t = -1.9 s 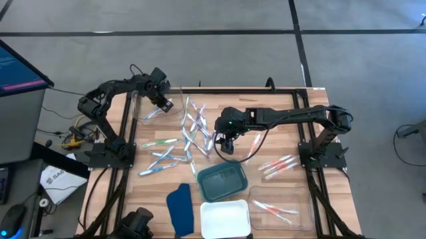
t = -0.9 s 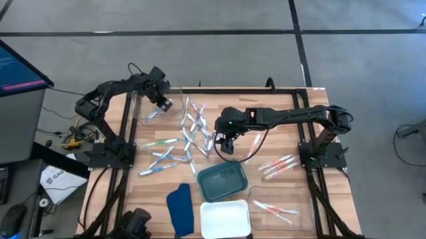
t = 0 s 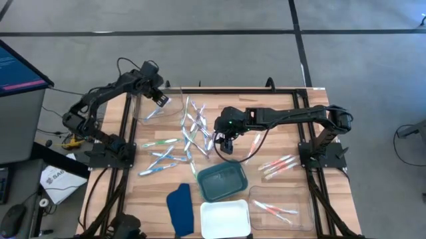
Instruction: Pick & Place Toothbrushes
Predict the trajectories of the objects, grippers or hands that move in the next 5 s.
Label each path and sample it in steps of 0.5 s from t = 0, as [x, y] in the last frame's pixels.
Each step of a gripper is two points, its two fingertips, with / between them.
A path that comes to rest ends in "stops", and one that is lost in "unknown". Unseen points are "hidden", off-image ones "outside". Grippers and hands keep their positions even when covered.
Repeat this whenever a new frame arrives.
robot's left gripper: [158, 95]/[160, 97] [158, 87]/[160, 88] [173, 92]/[174, 95] [188, 119]/[188, 121] [193, 131]/[193, 134] [195, 140]/[195, 143] [193, 142]/[192, 144] [193, 145]/[192, 147] [194, 144]/[193, 147] [195, 142]/[194, 145] [196, 139]/[195, 142]
robot's right gripper: [214, 142]/[215, 133] [208, 139]/[210, 131] [207, 139]/[208, 130] [210, 140]/[211, 131] [208, 140]/[209, 131] [218, 145]/[220, 137] [223, 149]/[224, 140] [225, 154]/[225, 145] [222, 150]/[222, 141] [218, 148]/[218, 139] [218, 149]/[218, 140]

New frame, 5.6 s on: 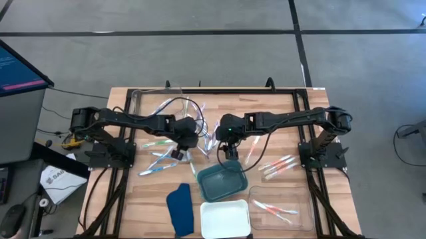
black and white toothbrush: [196, 145] [196, 145] [196, 145] [196, 145] [197, 144] [197, 143] [197, 141] [195, 138] [205, 153] [216, 169] [225, 183]
robot's left gripper: [194, 144]/[193, 147] [199, 140]/[195, 149] [199, 140]/[195, 150] [198, 142]/[194, 151] [197, 144]/[194, 150] [195, 145]/[194, 147] [194, 140]/[194, 141] [189, 137]/[189, 138] [192, 155]/[192, 156] [201, 177]/[201, 177] [221, 188]/[221, 189]
robot's right gripper: [219, 149]/[218, 140] [218, 149]/[218, 140] [218, 149]/[218, 140] [218, 149]/[218, 140] [218, 149]/[218, 140] [218, 149]/[218, 140] [218, 149]/[218, 140] [218, 148]/[218, 138] [223, 150]/[222, 140] [236, 151]/[236, 140] [239, 144]/[240, 134]

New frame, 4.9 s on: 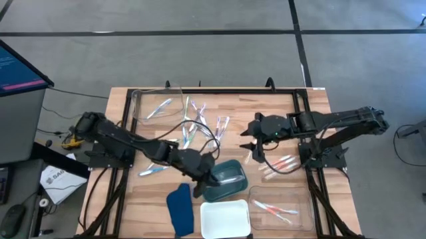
black and white toothbrush: [225, 181] [224, 191] [226, 204] [231, 217] [231, 219] [228, 217] [225, 214] [222, 213] stops
robot's left gripper: [220, 186]/[220, 187] [221, 189]/[221, 190] [232, 208]/[232, 208] [228, 219]/[229, 220] [229, 221]/[229, 222] [225, 218]/[226, 219] [222, 213]/[223, 214] [219, 210]/[219, 211] [219, 210]/[219, 211] [218, 210]/[219, 213] [218, 210]/[219, 215]
robot's right gripper: [240, 146]/[241, 136] [237, 132]/[239, 122] [237, 149]/[238, 139] [241, 165]/[242, 154] stops

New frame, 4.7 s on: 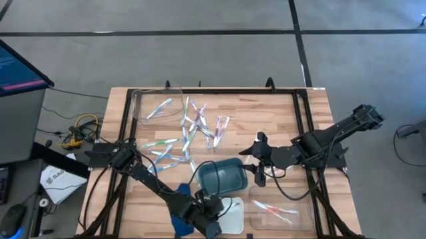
robot's left gripper: [218, 211]/[219, 214] [217, 209]/[220, 216] [217, 198]/[219, 207] [201, 148]/[203, 156] [199, 132]/[200, 140] [194, 112]/[197, 119] [193, 111]/[196, 118] [193, 112]/[196, 119] [193, 111]/[196, 118] [194, 112]/[196, 119] [190, 118]/[192, 124]
robot's right gripper: [238, 166]/[240, 155] [238, 166]/[240, 155] [239, 166]/[240, 155] [235, 150]/[236, 139] [221, 133]/[224, 123] [214, 109]/[218, 99] [214, 101]/[219, 92] [212, 106]/[217, 96] [210, 112]/[213, 101] stops

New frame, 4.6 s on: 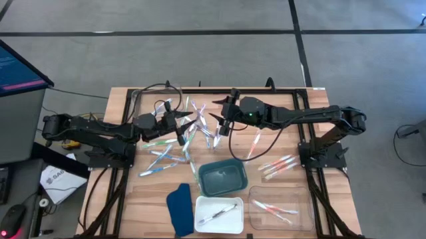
green and white toothbrush: [161, 142] [161, 142] [161, 142] [161, 142] [161, 142] [163, 142] [164, 142] [164, 141] [167, 139] [171, 143] [182, 141]
robot's left gripper: [194, 113]/[196, 120] [186, 118]/[189, 123] [170, 133]/[173, 136] [161, 139]/[164, 142] [156, 142]/[159, 145] [158, 142]/[160, 146] [159, 143]/[161, 144] [161, 144]/[162, 144] [164, 141]/[164, 141] [168, 145]/[168, 145] [178, 144]/[178, 144]
robot's right gripper: [209, 113]/[213, 103] [211, 113]/[214, 103] [215, 115]/[218, 105] [216, 115]/[218, 105] [216, 115]/[218, 105] [215, 115]/[218, 105] [215, 115]/[218, 105] [215, 115]/[218, 105] [215, 115]/[218, 105] [212, 133]/[212, 123] [213, 137]/[212, 130]

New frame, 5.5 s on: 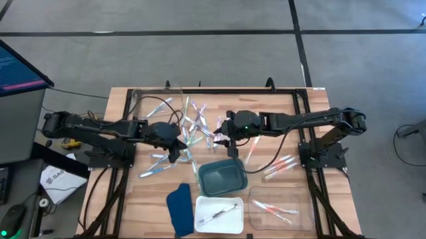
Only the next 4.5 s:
green and white toothbrush: [188, 145] [206, 158] [211, 160] [214, 163] [215, 165] [216, 166] [216, 168] [216, 173] [221, 178] [220, 185]
robot's left gripper: [187, 148]/[187, 148] [203, 160]/[203, 160] [211, 163]/[211, 163] [212, 163]/[212, 164] [213, 166]/[213, 166] [213, 166]/[213, 166] [213, 166]/[213, 167] [209, 170]/[208, 174] [197, 157]/[196, 162] [195, 155]/[194, 159]
robot's right gripper: [214, 143]/[214, 134] [222, 153]/[221, 143] [230, 156]/[228, 146] [229, 167]/[226, 158] [230, 167]/[227, 158] [228, 165]/[227, 160] [229, 163]/[229, 162] [233, 165]/[233, 164] [237, 171]/[237, 170] [232, 176]/[231, 175]

